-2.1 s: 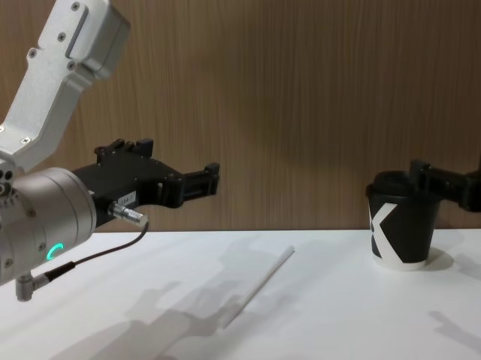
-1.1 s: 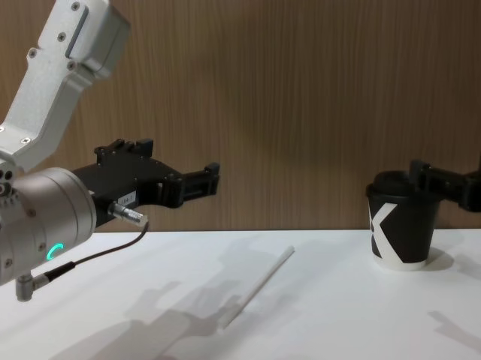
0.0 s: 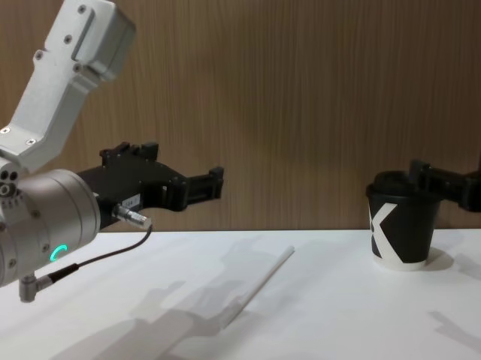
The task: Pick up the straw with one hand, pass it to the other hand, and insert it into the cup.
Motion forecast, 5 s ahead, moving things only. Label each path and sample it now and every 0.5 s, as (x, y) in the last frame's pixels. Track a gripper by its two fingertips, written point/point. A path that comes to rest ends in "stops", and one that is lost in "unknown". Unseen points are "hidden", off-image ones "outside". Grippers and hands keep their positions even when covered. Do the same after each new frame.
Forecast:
left gripper: (220, 173)/(154, 148) (227, 203)/(163, 180) (229, 237)/(168, 215) (235, 264)/(177, 235) (240, 291)/(186, 255) (248, 305)/(193, 269) (254, 315)/(197, 283) (255, 316)/(206, 291) (253, 315)/(213, 296) (251, 314)/(217, 297) (248, 313)/(219, 299)

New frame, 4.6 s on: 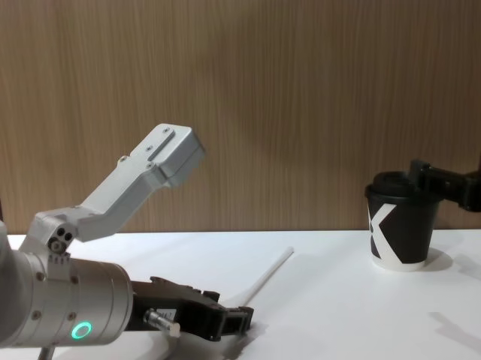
white straw: (258, 287) (258, 287) (258, 287) (263, 287) (269, 287) (275, 278) (283, 231) (294, 187) (317, 157) (346, 139) (358, 131)
left gripper: (250, 313)/(217, 298) (247, 313)/(219, 299) (244, 311)/(222, 301) (240, 310)/(224, 302) (236, 309)/(225, 303) (234, 299)/(228, 295) (240, 254)/(235, 250) (249, 213)/(244, 209) (266, 186)/(262, 180) (292, 169)/(288, 164) (303, 163)/(299, 157)

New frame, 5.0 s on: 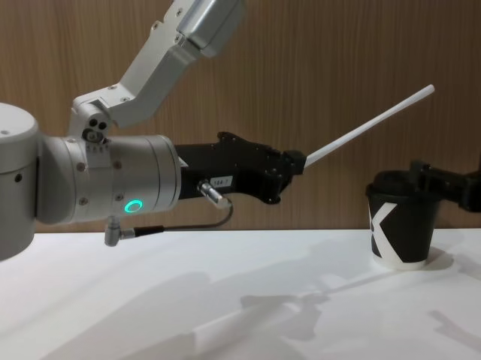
right gripper: (414, 173)/(473, 177) (410, 179)/(475, 169) (425, 157)/(479, 158) (434, 130)/(479, 135) (433, 99)/(476, 107) (426, 74)/(462, 102) (414, 73)/(451, 113) (403, 73)/(438, 116) (392, 73)/(425, 115) (382, 73)/(412, 113) (388, 81)/(405, 106)

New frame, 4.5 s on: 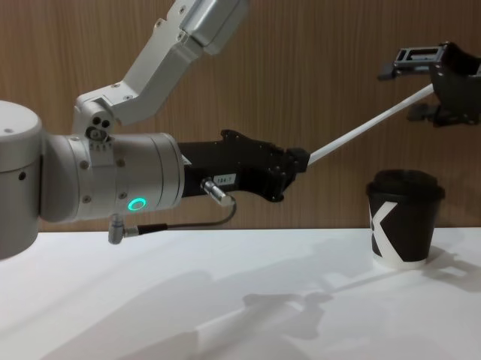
white straw: (362, 129) (361, 127) (359, 124) (377, 131) (388, 123) (404, 92) (431, 47) (432, 42) (427, 48) (421, 53) (420, 62)
left gripper: (307, 160)/(303, 155) (307, 160)/(303, 155) (307, 160)/(303, 155) (316, 165)/(297, 151) (329, 173)/(288, 145) (334, 178)/(281, 141) stops
right gripper: (382, 73)/(412, 113) (388, 81)/(405, 106) (394, 90)/(398, 98) (401, 84)/(405, 90) (408, 73)/(412, 77) (413, 46)/(418, 49) outside outside outside (422, 0)/(429, 0) (422, 6)/(430, 6)

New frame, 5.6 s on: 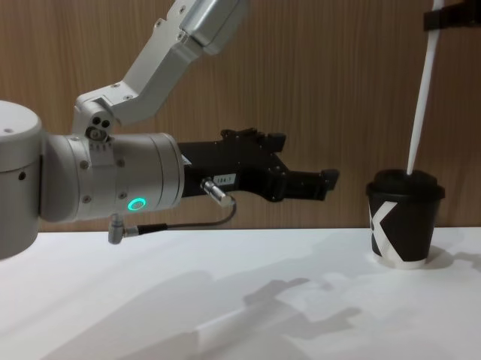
white straw: (425, 76) (426, 87) (425, 105) (421, 150) (419, 173) stops
left gripper: (334, 178)/(281, 141) (334, 178)/(281, 141) (334, 178)/(281, 141) (334, 178)/(281, 141) (335, 172)/(281, 136) (340, 144)/(283, 111) (338, 129)/(279, 97) (335, 114)/(275, 84) (334, 98)/(273, 69) (336, 85)/(276, 57) (337, 81)/(277, 54)
right gripper: (428, 21)/(435, 20) (428, 33)/(436, 31) (427, 43)/(438, 41) (421, 49)/(448, 44) (409, 52)/(462, 46) (400, 56)/(466, 49) (404, 62)/(471, 57) (409, 69)/(475, 65) (410, 78)/(477, 74) (406, 89)/(474, 84) (405, 92)/(473, 87)

